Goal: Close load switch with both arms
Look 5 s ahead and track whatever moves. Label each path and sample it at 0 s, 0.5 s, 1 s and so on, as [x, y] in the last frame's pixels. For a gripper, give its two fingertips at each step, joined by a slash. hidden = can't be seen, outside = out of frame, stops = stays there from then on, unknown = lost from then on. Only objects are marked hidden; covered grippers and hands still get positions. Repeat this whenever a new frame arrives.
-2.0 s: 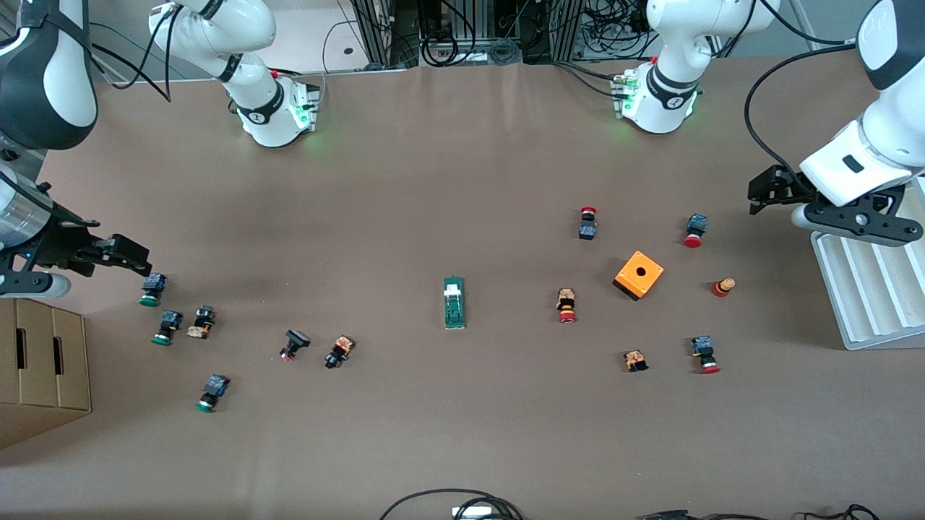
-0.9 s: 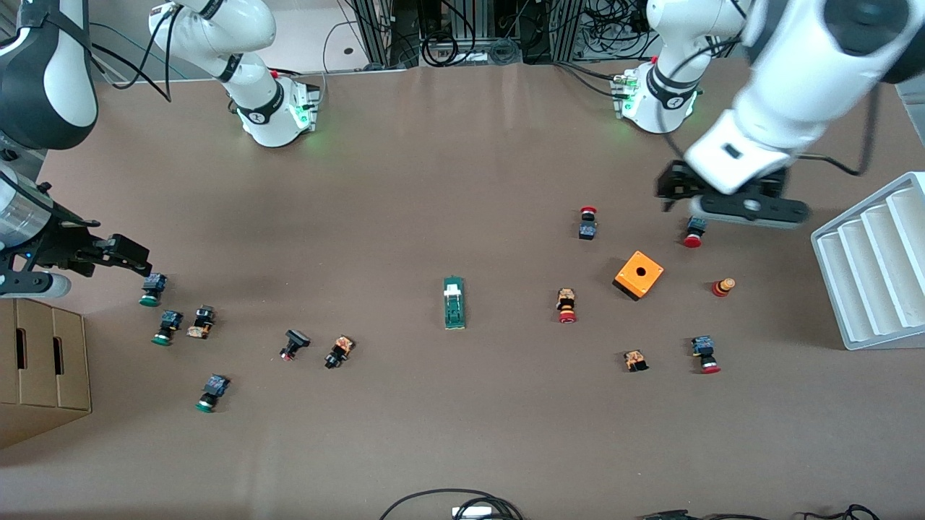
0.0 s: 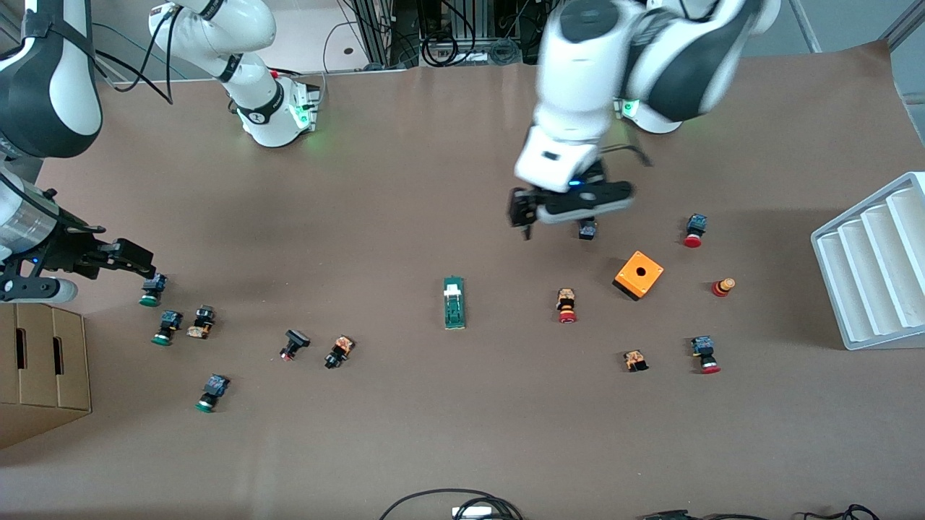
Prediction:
robot's left gripper: [530, 236]/[580, 225] [462, 254]/[504, 239] [444, 268]/[484, 257] [436, 264]/[474, 256] [440, 275]/[476, 267] [436, 283]/[472, 275] stops
robot's right gripper: [100, 274]/[152, 274] [109, 278]/[160, 277] [114, 277]/[164, 277] [119, 278]/[169, 277] [142, 287]/[190, 288] [193, 300]/[238, 308] [276, 317]/[312, 337] [352, 305]/[379, 333] [424, 281]/[441, 314] [447, 270]/[458, 303] [455, 269]/[462, 299]

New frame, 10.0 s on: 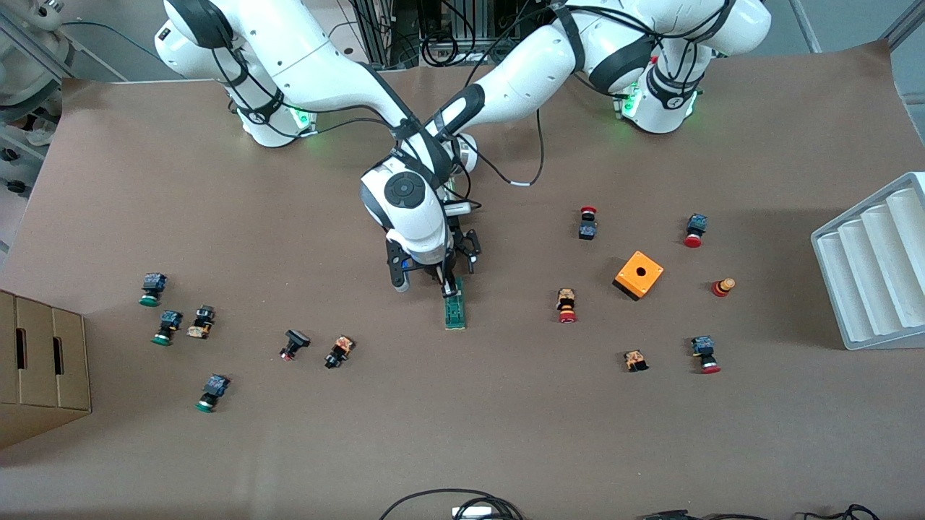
white load switch lever: [452, 292] [450, 294] [448, 303] [447, 311] [449, 316] [451, 321] stops
robot's right gripper: [452, 286]/[454, 294] [452, 287]/[453, 295] [452, 299]/[453, 307] [451, 308]/[452, 317] [453, 311]/[453, 320] [453, 320]/[453, 330] [454, 324]/[454, 335] [454, 325]/[455, 336] [437, 317]/[438, 353] [356, 291]/[368, 335] [257, 262]/[284, 297]

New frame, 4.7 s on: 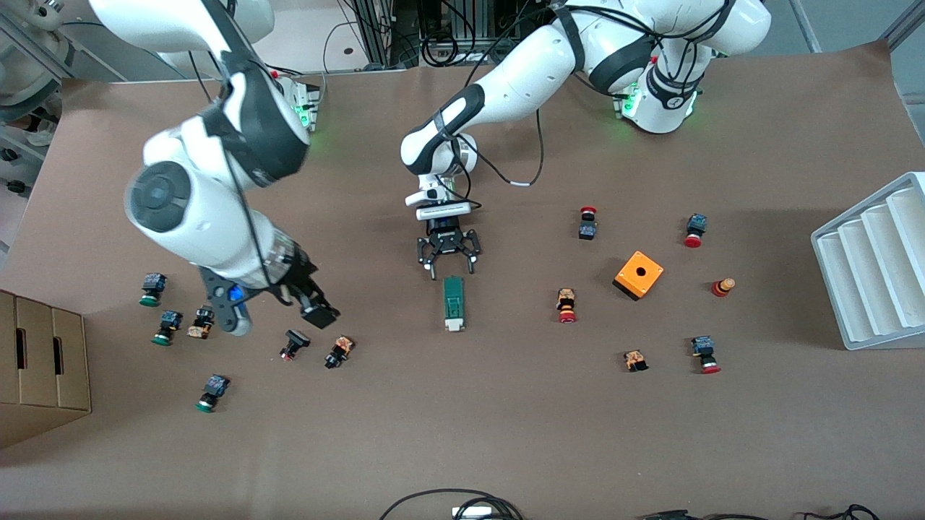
robot's left gripper: [436, 282]/[471, 275] [436, 282]/[471, 275] [436, 282]/[471, 275] [436, 285]/[471, 276] [438, 289]/[473, 278] [437, 291]/[473, 278] [442, 291]/[480, 278] [454, 287]/[497, 278] [486, 287]/[535, 285] [533, 284]/[588, 289] [607, 259]/[667, 267]
robot's right gripper: [315, 275]/[335, 316] [191, 249]/[226, 272] [65, 244]/[110, 247] [38, 242]/[90, 241] [50, 244]/[102, 243] [50, 245]/[103, 244] [45, 244]/[98, 243] [63, 243]/[117, 239] stops

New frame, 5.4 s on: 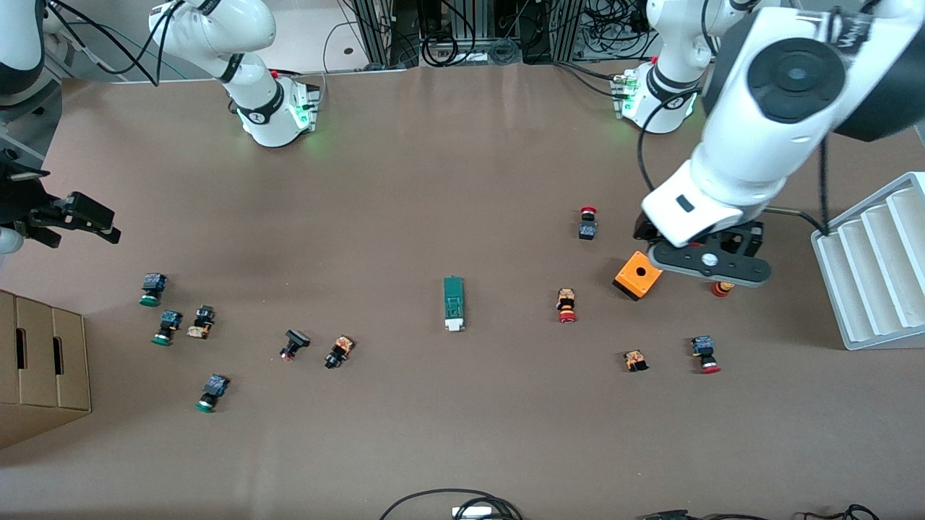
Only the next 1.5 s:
robot's left gripper: [654, 248]/[716, 260] [710, 229]/[772, 242] [745, 207]/[806, 221] [740, 207]/[800, 221]

